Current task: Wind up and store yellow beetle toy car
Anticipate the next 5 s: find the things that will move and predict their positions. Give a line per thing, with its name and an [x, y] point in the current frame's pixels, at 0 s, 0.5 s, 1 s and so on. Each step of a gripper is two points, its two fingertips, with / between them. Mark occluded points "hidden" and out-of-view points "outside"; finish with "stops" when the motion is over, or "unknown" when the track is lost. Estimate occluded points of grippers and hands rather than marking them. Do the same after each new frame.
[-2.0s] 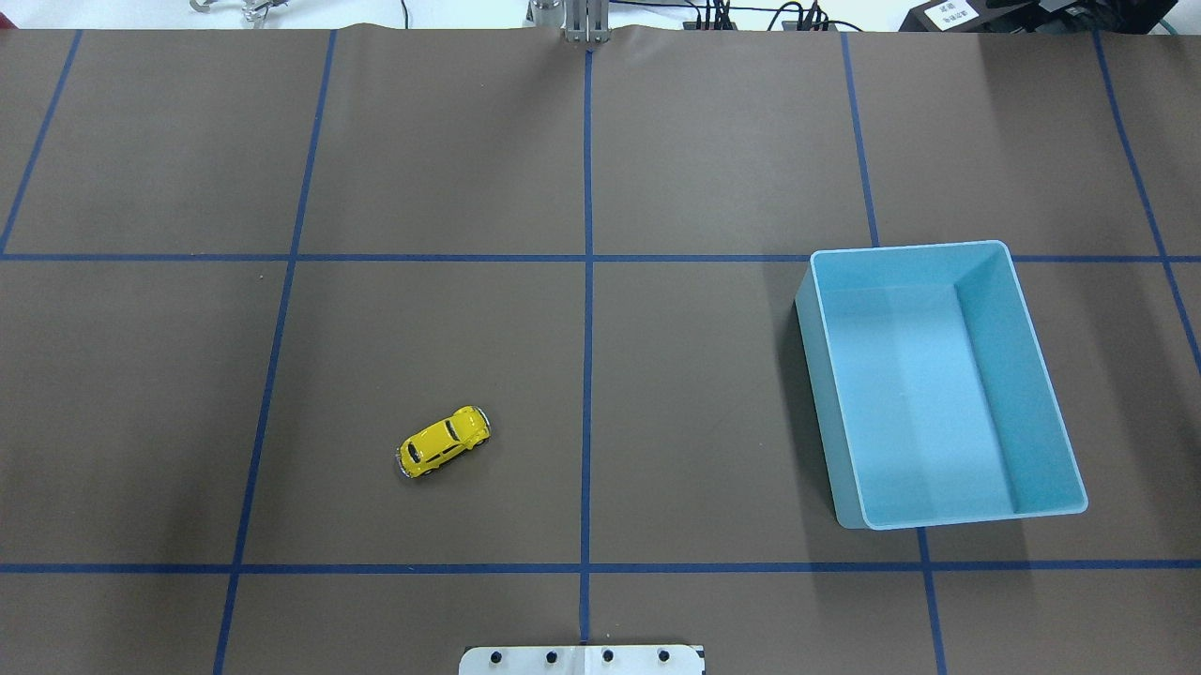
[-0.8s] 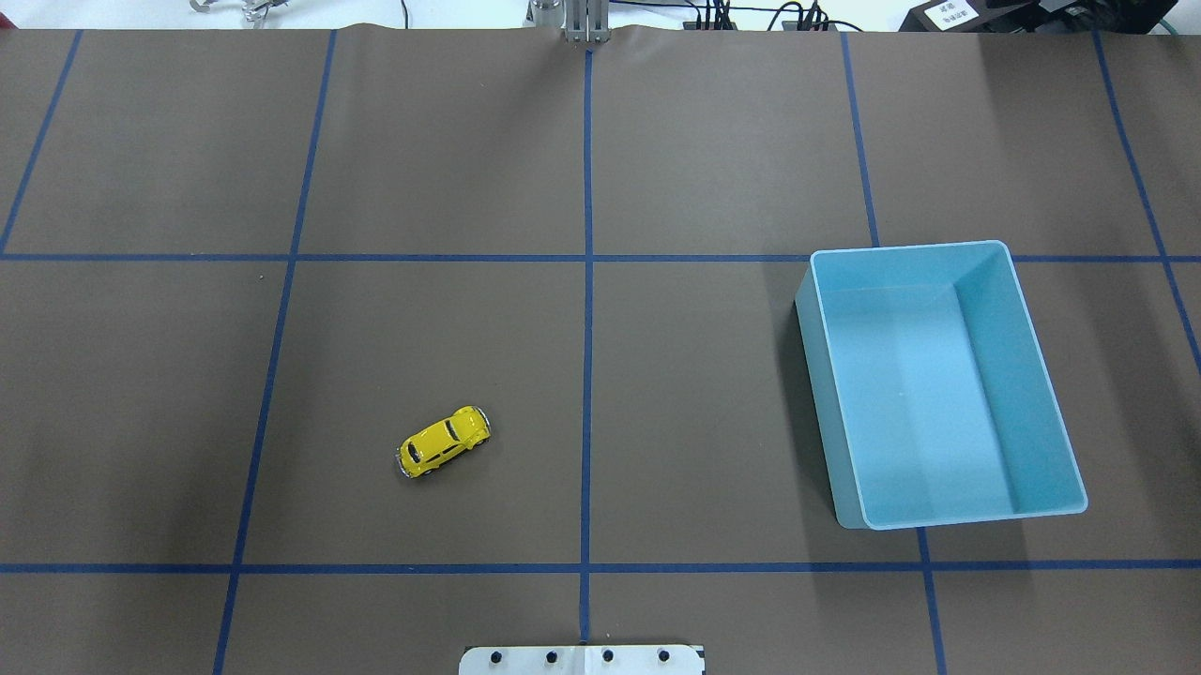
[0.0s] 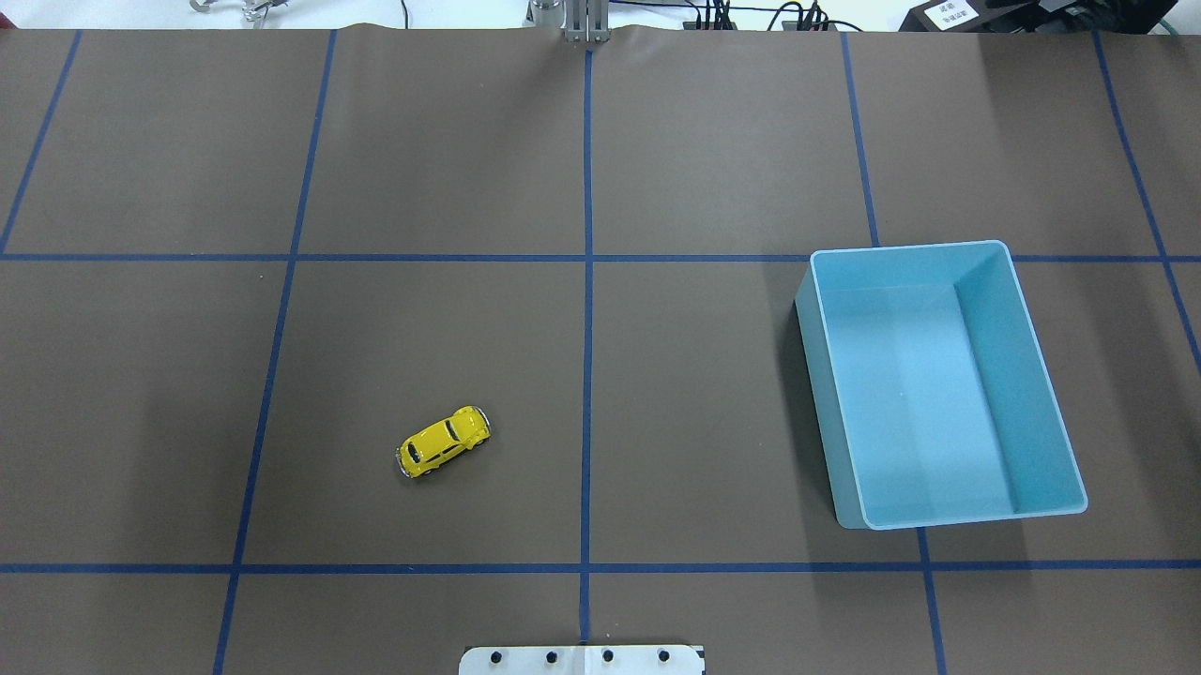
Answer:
robot's left gripper: outside/[10, 281] [117, 264]/[164, 302] [287, 300]/[322, 360] [364, 340]/[392, 407] [437, 388]/[468, 453] [465, 400]/[491, 464] [461, 394]/[485, 457] [453, 385]/[477, 444] [449, 397]/[472, 451] [457, 411]/[477, 453] [465, 418]/[483, 450]

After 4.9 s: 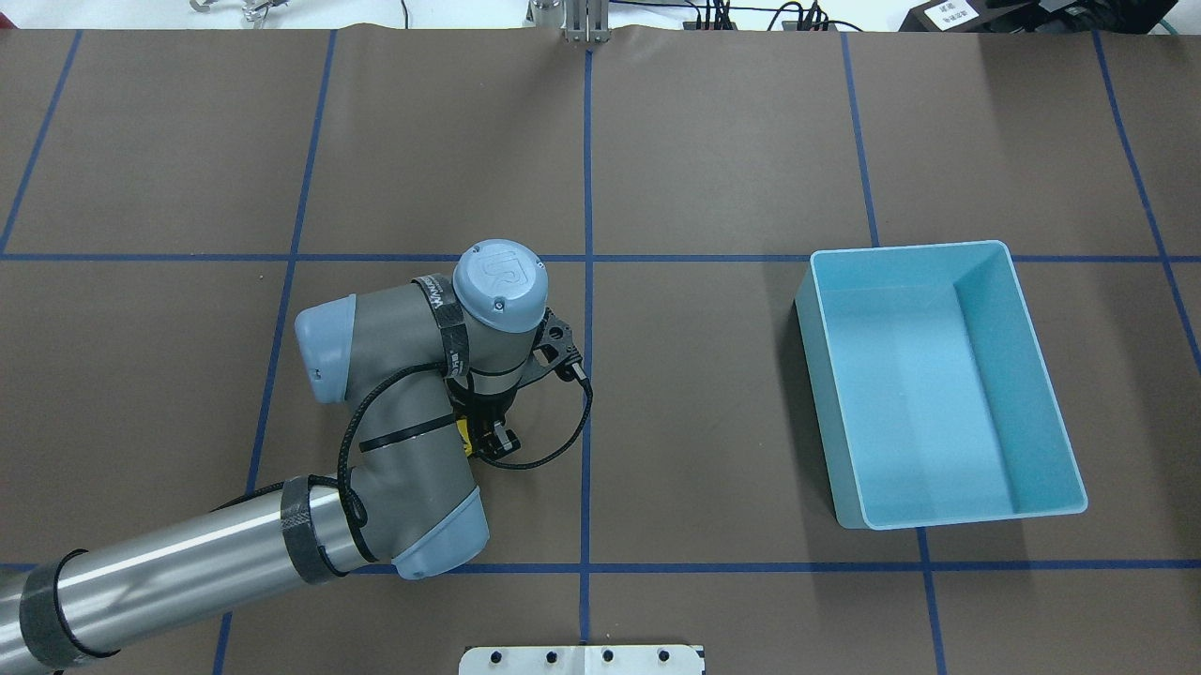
yellow beetle toy car: [445, 443] [433, 419] [395, 376] [354, 329] [312, 283] [302, 274] [301, 278] [302, 285] [297, 296] [291, 299] [282, 302]
robot's left gripper: [465, 419]/[483, 451] [446, 381]/[462, 413] [382, 303]/[384, 336] [329, 246]/[322, 278] [329, 252]/[324, 284] [321, 265]/[314, 296] [327, 264]/[319, 296] [332, 274]/[323, 305] [326, 284]/[317, 315] [321, 288]/[310, 319] [315, 291]/[303, 322]

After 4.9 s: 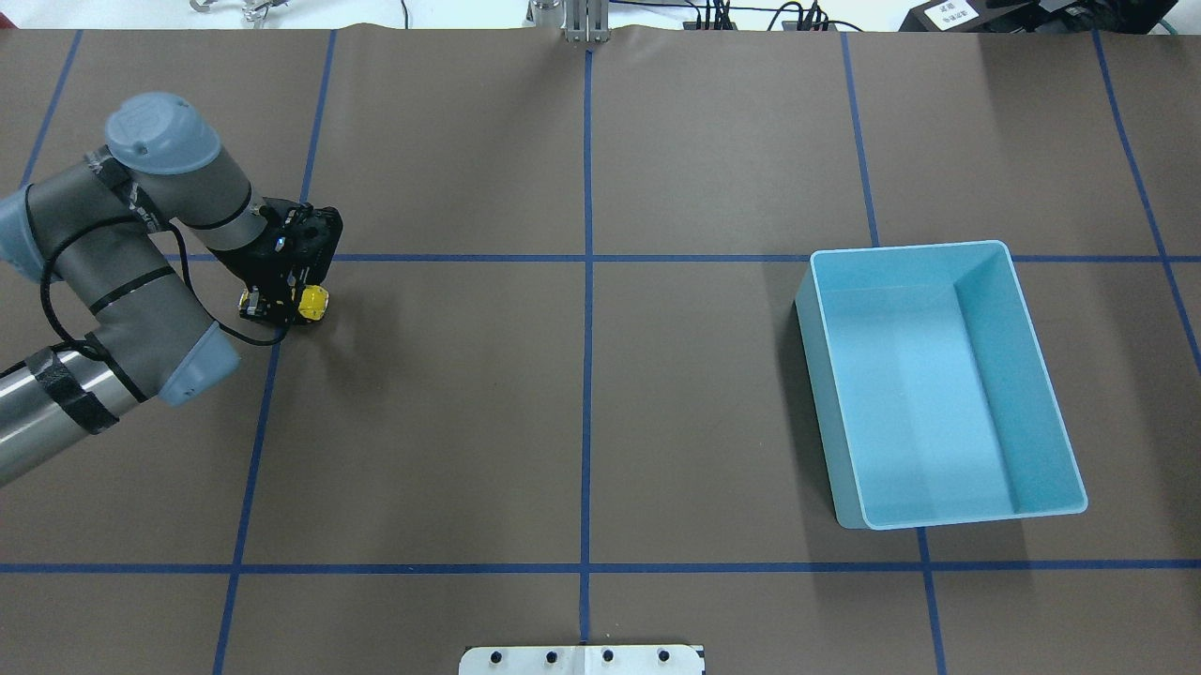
yellow beetle toy car: [283, 302] [270, 303] [255, 304] [237, 306] [218, 308] [196, 313] [171, 319] [145, 315] [131, 305] [213, 296] [294, 287]
robot's left gripper: [316, 291]/[304, 322] [305, 295]/[293, 326] [290, 294]/[276, 325] [271, 298]/[256, 330] [252, 302]/[237, 333] [230, 306]/[214, 337] [206, 309]/[189, 340] [182, 309]/[164, 341] [160, 292]/[144, 324] [212, 249]/[199, 281] [322, 266]/[314, 298]

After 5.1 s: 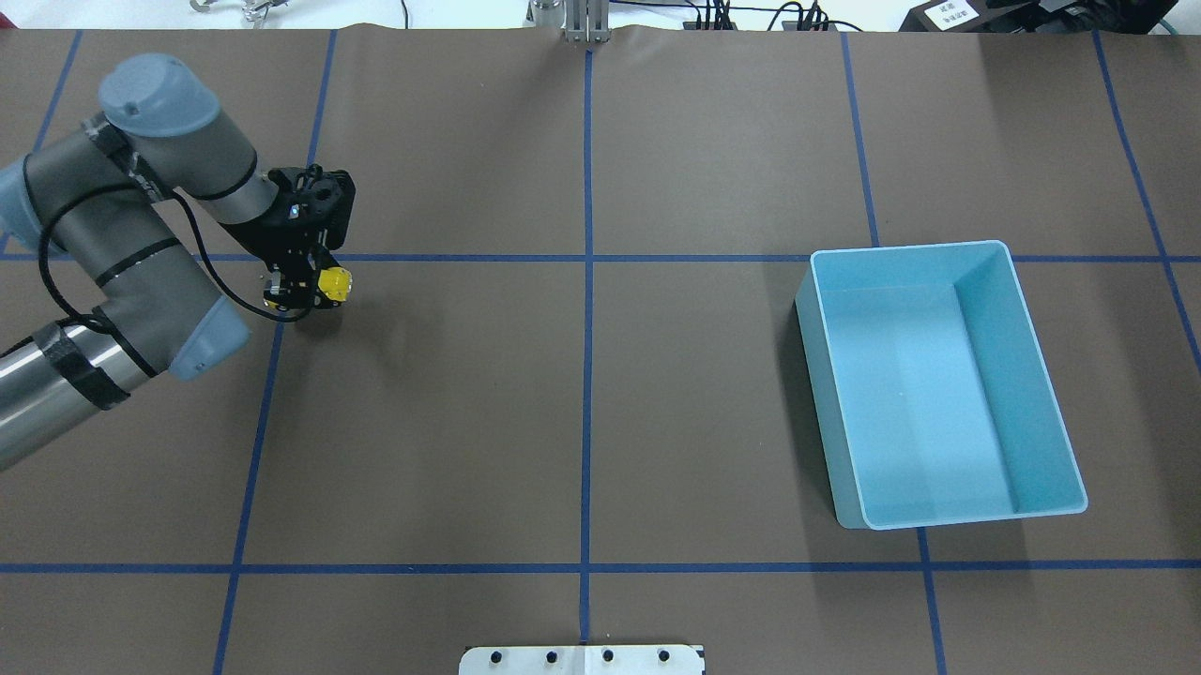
yellow beetle toy car: [308, 285] [320, 296] [317, 302] [301, 305] [288, 304] [274, 302] [255, 303] [234, 305] [220, 306] [207, 306] [359, 331]
robot's left gripper: [338, 275]/[330, 306] [362, 288]/[352, 320] [349, 290]/[337, 322] [333, 295]/[321, 327] [322, 291]/[309, 324] [308, 292]/[295, 324] [290, 293]/[277, 325] [269, 296]/[254, 329] [248, 297]/[233, 329] [220, 285]/[200, 327] [175, 253]/[156, 312]

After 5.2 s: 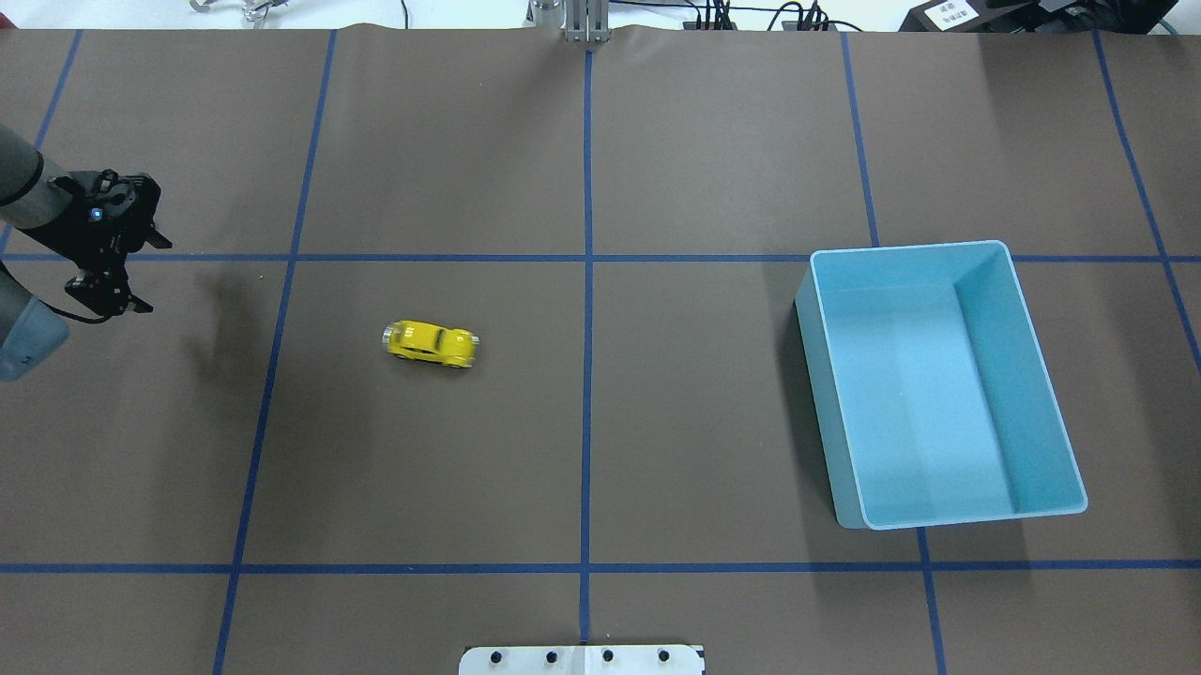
yellow beetle toy car: [430, 343] [738, 397] [748, 405] stops
robot's left gripper: [154, 249]/[138, 307] [89, 240]/[102, 291] [29, 232]/[68, 268] outside outside outside stops
robot's right gripper: outside outside outside outside outside outside outside [1013, 243]/[1074, 192] [875, 364]/[898, 282] [780, 412]/[787, 336] [754, 446]/[756, 374]

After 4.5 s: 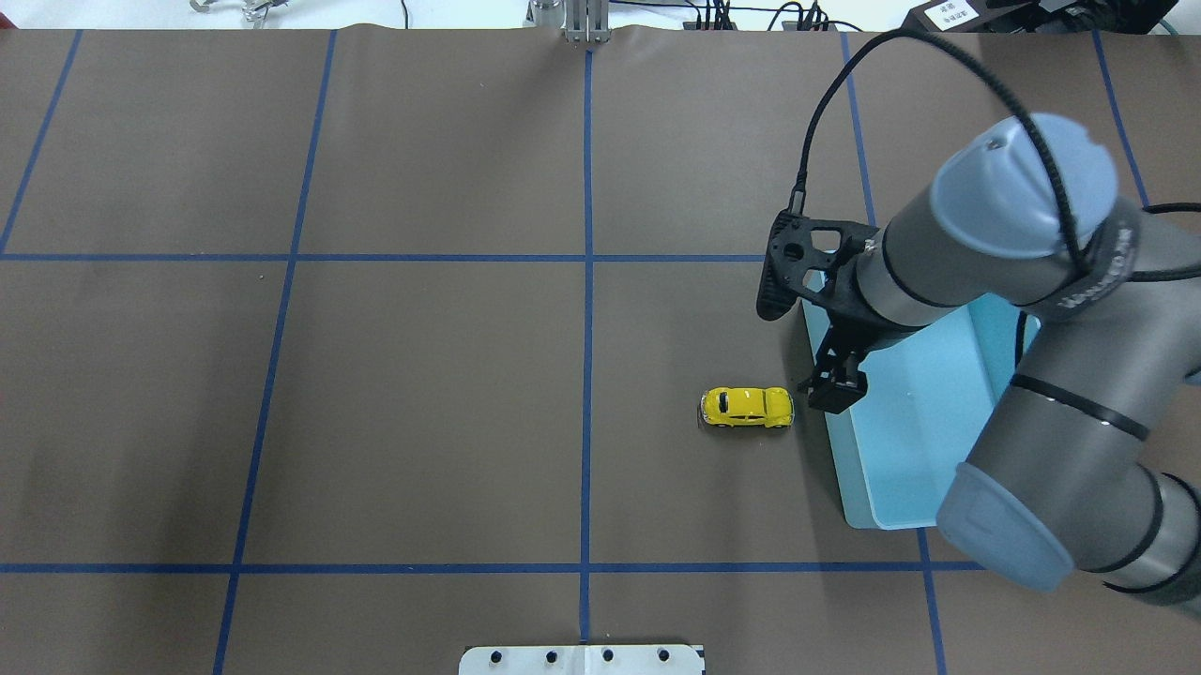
yellow beetle toy car: [747, 407] [747, 407] [747, 407] [747, 407] [747, 407] [740, 402] [726, 389] [758, 338] [867, 339] [915, 344] [914, 355]
robot's right gripper: [778, 413]/[785, 338] [753, 447]/[756, 374] [756, 439]/[756, 369] [751, 439]/[750, 369] [742, 436]/[742, 369] [737, 424]/[737, 390] [708, 398]/[710, 362] [748, 358]/[747, 319] [891, 358]/[880, 317] [913, 362]/[901, 325] [911, 375]/[900, 341]

